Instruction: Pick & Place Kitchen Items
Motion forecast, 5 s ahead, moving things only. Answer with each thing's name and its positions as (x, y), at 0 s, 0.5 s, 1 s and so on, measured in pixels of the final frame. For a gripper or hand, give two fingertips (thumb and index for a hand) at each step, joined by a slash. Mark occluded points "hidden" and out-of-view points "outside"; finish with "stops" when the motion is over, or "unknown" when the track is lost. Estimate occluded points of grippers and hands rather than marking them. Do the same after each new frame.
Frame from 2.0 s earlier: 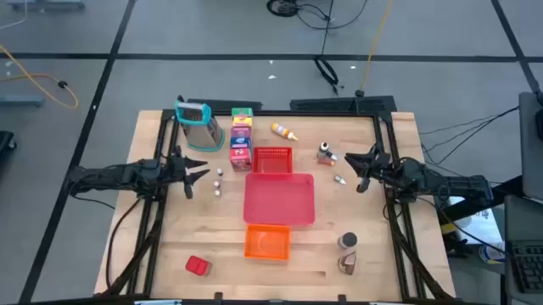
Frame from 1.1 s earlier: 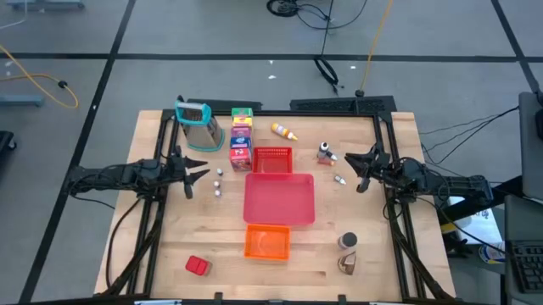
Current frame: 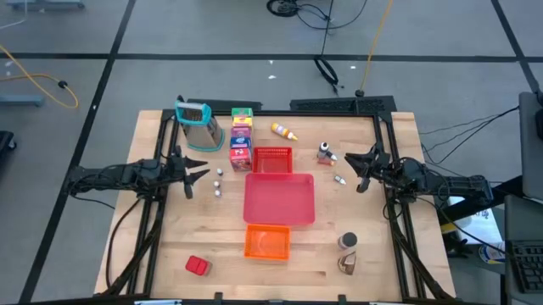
robot's right gripper: (343, 159)/(344, 157) (344, 158)/(345, 156) (345, 157)/(345, 155) (340, 161)/(341, 158) (334, 156)/(342, 147) (326, 157)/(334, 147) (320, 151)/(328, 142) (318, 148)/(325, 141) stops

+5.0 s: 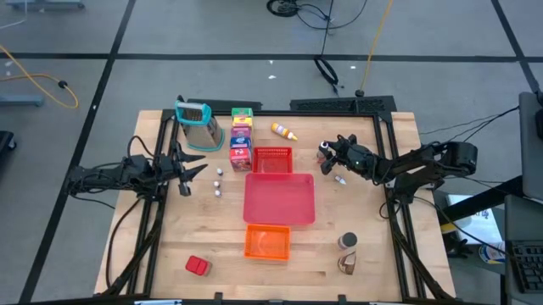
grey bottle with black cap: (322, 150) (316, 148) (296, 146) (287, 148) (281, 151) (281, 154) stops
robot's left gripper: (206, 157)/(208, 165) (206, 156)/(207, 164) (206, 156)/(207, 163) (205, 155)/(207, 162) (206, 155)/(207, 162) (207, 155)/(209, 163) (209, 151)/(211, 158) (225, 126)/(229, 133) (256, 112)/(257, 120) (269, 115)/(267, 122) (273, 116)/(271, 123)
robot's right gripper: (319, 146)/(323, 142) (312, 144)/(315, 140) (292, 143)/(295, 137) (283, 146)/(286, 141) (276, 150)/(278, 145) (276, 150)/(280, 143) (278, 143)/(281, 136) (280, 155)/(282, 147) (280, 164)/(281, 157) (292, 172)/(293, 164) (298, 176)/(299, 168)

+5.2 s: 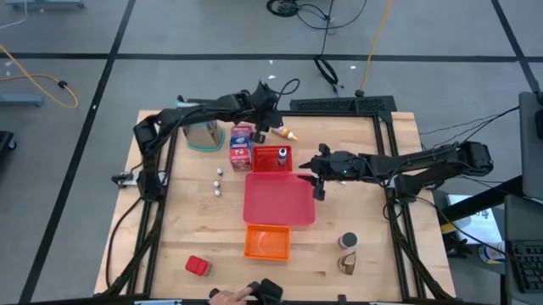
human hand: (246, 302)/(252, 289) (252, 297)/(257, 285) (258, 292)/(261, 281) (264, 289)/(265, 279) (267, 288)/(269, 278) (268, 287)/(270, 277) (262, 284)/(266, 275) (252, 281)/(257, 272) (248, 280)/(253, 271) stops
robot's left gripper: (274, 116)/(273, 123) (278, 121)/(277, 127) (279, 124)/(277, 130) (285, 122)/(283, 128) (282, 126)/(280, 132) (283, 126)/(281, 132) (282, 126)/(280, 132) (279, 124)/(278, 130) (271, 126)/(271, 131) stops

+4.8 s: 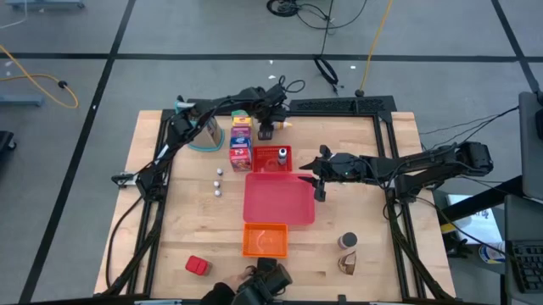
yellow squeeze bottle: (277, 126) (275, 128) (272, 130) (280, 121) (280, 125) (274, 141) (273, 152) (273, 154) (271, 153) (275, 153) (277, 153)
human hand: (248, 279)/(252, 270) (246, 284)/(251, 276) (247, 291)/(250, 282) outside outside outside outside outside outside outside outside
robot's left gripper: (269, 123)/(268, 132) (271, 127)/(270, 130) (268, 128)/(268, 132) (276, 117)/(276, 120) (276, 127)/(276, 130) (270, 143)/(270, 147) (272, 150)/(272, 154) (274, 152)/(274, 157) (273, 151)/(274, 155) (277, 154)/(277, 158) (278, 153)/(278, 157)
robot's right gripper: (298, 177)/(299, 169) (298, 177)/(299, 169) (298, 177)/(299, 169) (298, 177)/(299, 169) (298, 162)/(301, 155) (291, 152)/(294, 145) (283, 155)/(286, 145) (279, 151)/(282, 141) (277, 159)/(279, 149) (273, 155)/(275, 144) (273, 153)/(275, 146)

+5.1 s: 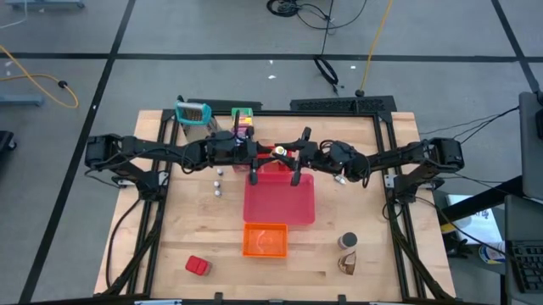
yellow squeeze bottle: (277, 153) (277, 153) (278, 156) (282, 159) (284, 162) stops
robot's left gripper: (277, 153)/(278, 157) (276, 149)/(277, 156) (266, 141)/(268, 150) (262, 146)/(264, 155) stops
robot's right gripper: (273, 153)/(275, 146) (273, 151)/(275, 145) (274, 154)/(276, 148) (282, 156)/(284, 150) (278, 160)/(280, 154) (278, 162)/(280, 157) (278, 165)/(281, 157) (278, 164)/(281, 157) (284, 161)/(287, 153) (310, 156)/(315, 149) (330, 156)/(335, 150)

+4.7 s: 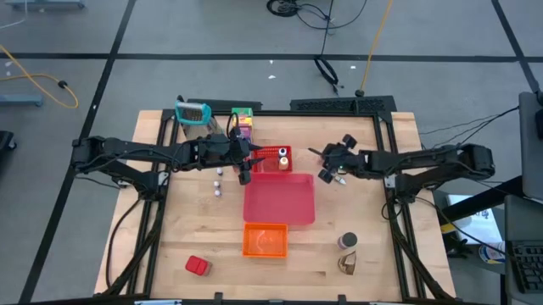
small dark bottle with white tip: hidden hidden hidden (331, 156) (330, 155) (328, 153) (327, 153) (327, 153) (327, 153) (327, 152) (318, 149)
robot's right gripper: (321, 155)/(326, 149) (331, 155)/(337, 150) (331, 154)/(337, 149) (331, 157)/(337, 152) (334, 155)/(334, 154) (332, 155)/(335, 153) (328, 152)/(332, 149) (326, 153)/(331, 149) (324, 154)/(329, 151) (325, 153)/(327, 152) (317, 148)/(319, 146)

